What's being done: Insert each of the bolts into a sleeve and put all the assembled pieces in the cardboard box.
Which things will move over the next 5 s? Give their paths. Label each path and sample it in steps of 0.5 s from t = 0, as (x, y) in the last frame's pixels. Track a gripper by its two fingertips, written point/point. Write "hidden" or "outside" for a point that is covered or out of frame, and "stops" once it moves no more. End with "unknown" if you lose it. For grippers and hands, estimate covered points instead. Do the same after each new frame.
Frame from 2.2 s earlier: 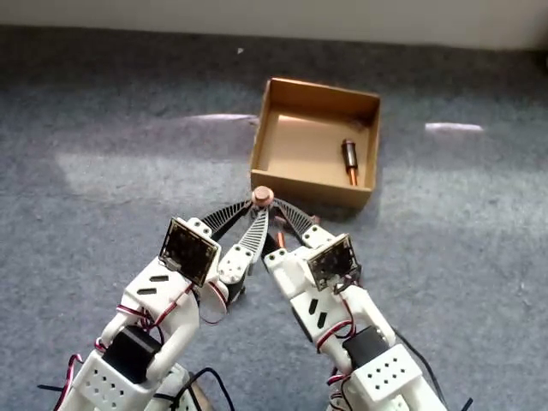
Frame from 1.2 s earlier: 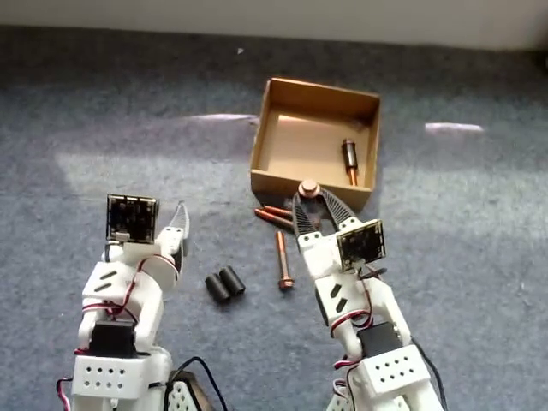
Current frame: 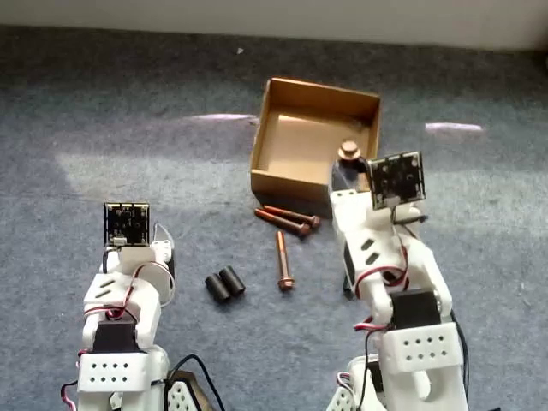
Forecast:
copper bolt: (347, 161) (337, 136) (337, 150) hidden hidden (339, 167) stops
black sleeve: (348, 159) (338, 133) hidden hidden hidden (337, 161) stops
right gripper: (335, 164)/(359, 159) (326, 136)/(348, 133) (327, 149)/(346, 145) (332, 157)/(353, 154) (337, 158)/(362, 155) (351, 214)/(378, 212) (348, 250)/(377, 250) (343, 270)/(370, 269) (341, 277)/(366, 277) (340, 282)/(363, 281) (343, 275)/(360, 276)

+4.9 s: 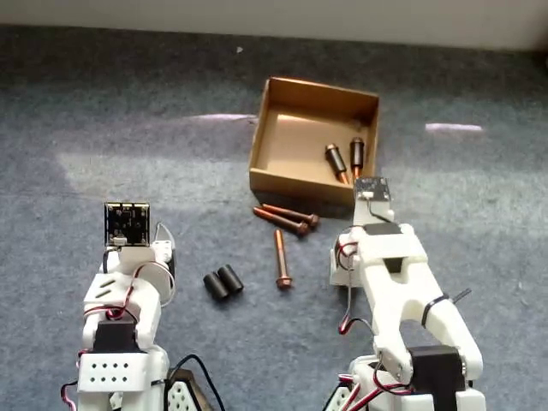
left gripper: (152, 225)/(158, 223) (152, 225)/(158, 223) (154, 241)/(161, 241) (175, 248)/(182, 252) (213, 240)/(218, 248) (249, 226)/(253, 239) (275, 214)/(279, 234) (282, 212)/(285, 232) (285, 214)/(288, 228) (282, 214)/(284, 231) (285, 216)/(287, 228)
right gripper: (342, 278)/(360, 279) (345, 263)/(363, 263) (341, 271)/(359, 272) (360, 267)/(378, 270) (372, 265)/(390, 269) (378, 265)/(395, 270) (381, 265)/(399, 271) stops

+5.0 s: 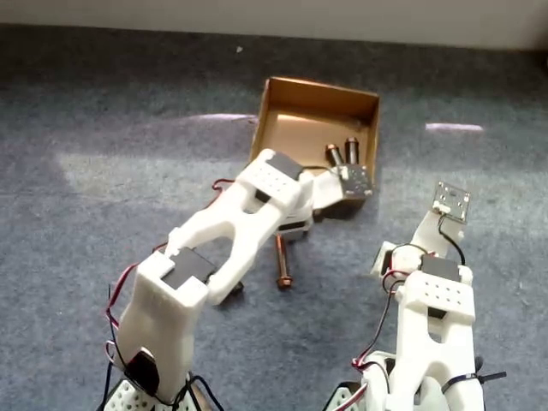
black sleeve: hidden hidden hidden hidden hidden (370, 234) (340, 224) (304, 222) (267, 220) (257, 220) (257, 221)
copper bolt: hidden hidden hidden hidden (245, 214) (236, 201) (213, 187) (209, 185) (205, 182) (215, 187) (231, 194)
left gripper: (284, 216)/(287, 228) (283, 212)/(286, 222) (280, 206)/(284, 215) (264, 198)/(271, 203) (245, 198)/(255, 202) (232, 187)/(245, 190) (203, 176)/(220, 175) (194, 174)/(212, 171) (185, 172)/(204, 167) (194, 176)/(214, 171) (211, 182)/(231, 178)
right gripper: (383, 265)/(400, 271) (383, 265)/(400, 271) (383, 265)/(401, 271) (385, 265)/(402, 271) (373, 255)/(392, 260) (357, 235)/(380, 237) (327, 228)/(351, 226) (291, 228)/(313, 220) (255, 227)/(276, 214) (245, 228)/(266, 213) (245, 230)/(265, 213)

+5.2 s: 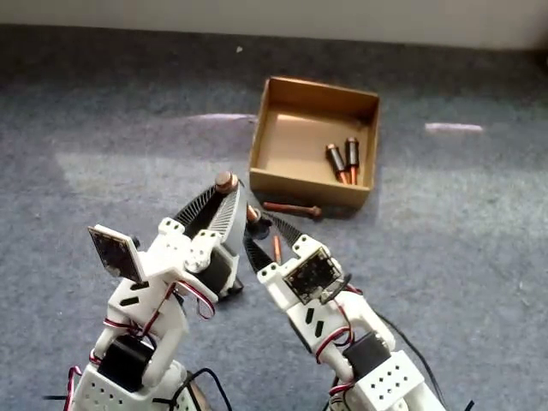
black sleeve: (257, 221) (260, 220) (267, 218) (278, 215) (294, 213) (310, 218) (328, 225) (327, 177) (329, 139) (331, 142) (311, 158)
copper bolt: (238, 197) (246, 202) (261, 210) (278, 214) (294, 213) (310, 218) (328, 226) (327, 180) (330, 142) (332, 146) (310, 158)
left gripper: (218, 185)/(239, 181) (227, 190)/(247, 190) (245, 203)/(267, 209) (258, 215)/(280, 225) (230, 213)/(246, 218) (186, 210)/(191, 208) (178, 224)/(183, 223) stops
right gripper: (245, 231)/(265, 213) (250, 233)/(267, 212) (258, 228)/(275, 209) (269, 221)/(289, 204) (284, 218)/(305, 204) (301, 223)/(321, 211) (318, 231)/(337, 221) (316, 185)/(337, 176) (319, 146)/(339, 139) (320, 149)/(340, 143) (321, 150)/(345, 145)

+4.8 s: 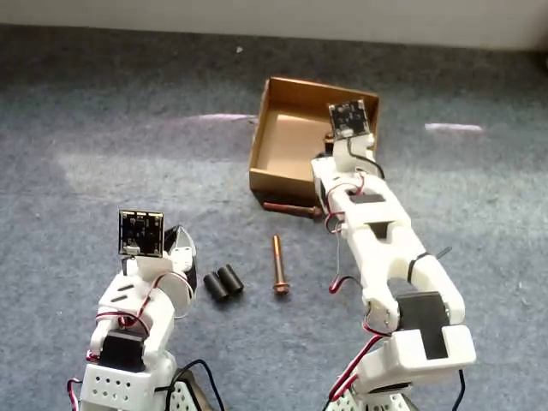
black sleeve: (331, 149) (281, 170) stops
copper bolt: (332, 153) (276, 164) stops
black sleeve: (230, 279) (230, 279) (230, 279) (230, 279) hidden hidden hidden hidden (298, 234) (359, 241) (382, 245)
left gripper: (176, 227)/(181, 226) (176, 227)/(181, 226) (176, 227)/(181, 226) (124, 217)/(129, 216) (120, 215)/(125, 214) (116, 214)/(122, 213) (116, 213)/(121, 212) (116, 213)/(121, 212) (116, 213)/(121, 212) (126, 228)/(132, 227) (140, 241)/(147, 243)
right gripper: (319, 156)/(341, 150) (325, 142)/(352, 139) (301, 205)/(328, 195) (254, 253)/(277, 237) (238, 267)/(259, 251) (221, 281)/(242, 265) (220, 284)/(238, 270) (230, 283)/(246, 271) (278, 250)/(296, 242) (349, 245)/(369, 244) (371, 247)/(391, 250)

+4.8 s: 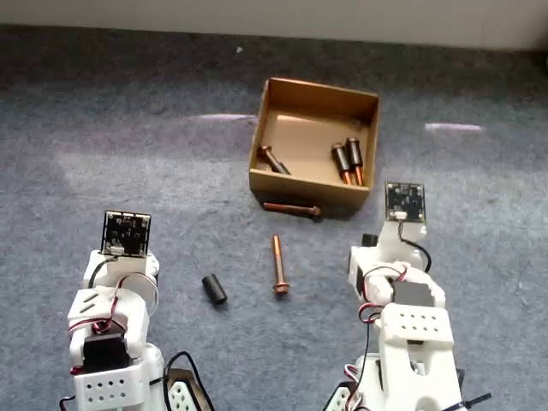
black sleeve: (368, 247) (402, 242) (419, 243) (424, 238) (425, 236) (425, 236) (425, 236) (425, 236) (425, 236) (426, 235) (431, 229)
left gripper: (129, 242)/(135, 242) (157, 240)/(164, 244) (189, 238)/(194, 244) (236, 223)/(239, 234) (266, 206)/(266, 225) (285, 200)/(285, 220) (299, 202)/(299, 220) (305, 207)/(304, 218) (308, 204)/(308, 212) (300, 189)/(305, 195) (280, 182)/(287, 188)
right gripper: (358, 249)/(378, 251) (391, 243)/(411, 248) (408, 244)/(427, 251) (412, 239)/(432, 247) (412, 238)/(432, 246) (412, 238)/(432, 246) (412, 238)/(432, 246) (412, 238)/(432, 246) (412, 238)/(432, 246) (413, 236)/(434, 244) (417, 229)/(439, 237)

